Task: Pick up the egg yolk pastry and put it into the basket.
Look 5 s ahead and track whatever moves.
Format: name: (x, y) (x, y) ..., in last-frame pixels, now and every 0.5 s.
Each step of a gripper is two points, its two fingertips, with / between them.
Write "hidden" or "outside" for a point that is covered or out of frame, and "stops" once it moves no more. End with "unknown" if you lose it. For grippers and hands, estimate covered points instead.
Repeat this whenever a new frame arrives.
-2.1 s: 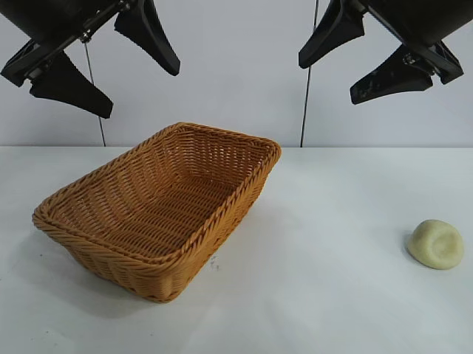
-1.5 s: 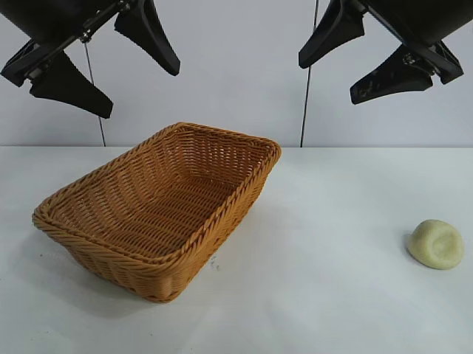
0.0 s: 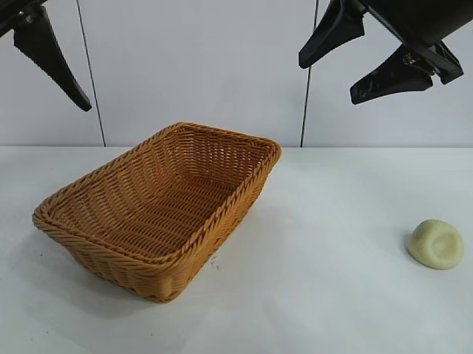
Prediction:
brown wicker basket: (158, 209) (158, 209) (158, 209) (165, 202) (181, 185) (196, 168) (201, 188) (204, 215) (211, 221) stops
left gripper: (0, 151)/(89, 110) (25, 211)/(105, 161) (50, 270)/(122, 212) (69, 286)/(126, 230) (79, 247)/(116, 208) (90, 207)/(106, 185) (84, 197)/(100, 192) (81, 207)/(103, 212) (83, 218)/(121, 218) (79, 199)/(141, 186) (55, 148)/(125, 132)

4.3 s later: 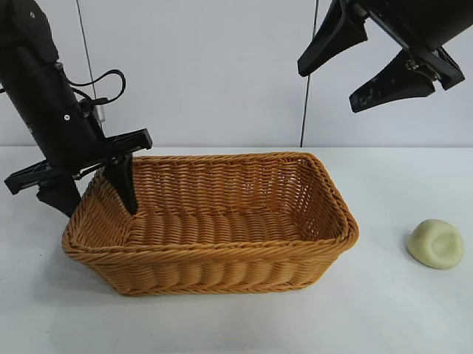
left gripper: (77, 220)/(134, 214) (78, 173)/(148, 152) (26, 116)/(97, 107) (7, 116)/(31, 109) outside outside outside outside outside outside outside
right gripper: (300, 74)/(353, 110) (300, 74)/(353, 110) (300, 74)/(353, 110) (301, 74)/(353, 110) (301, 74)/(353, 111) (301, 75)/(353, 111) (302, 78)/(354, 113) (335, 116)/(387, 141) (378, 164)/(429, 177) (420, 212)/(471, 212) (427, 230)/(466, 226)

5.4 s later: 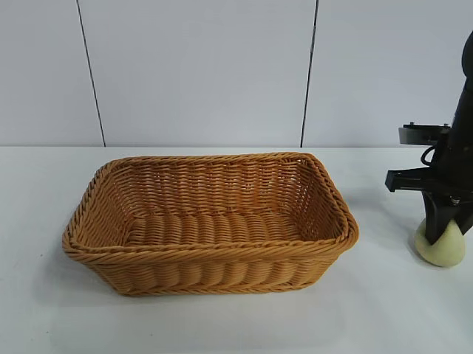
pale yellow egg yolk pastry: (439, 242) (445, 161) (378, 161) (293, 180) (208, 200) (210, 209) (213, 218) (215, 227) stops
right gripper: (432, 243)/(460, 236) (436, 162)/(464, 155) (369, 162)/(395, 154) (285, 183)/(307, 173) (201, 203)/(219, 192) (230, 167)/(263, 159) (258, 132)/(306, 125) (287, 97)/(350, 91) (370, 90)/(436, 90) (427, 135)/(467, 132) outside

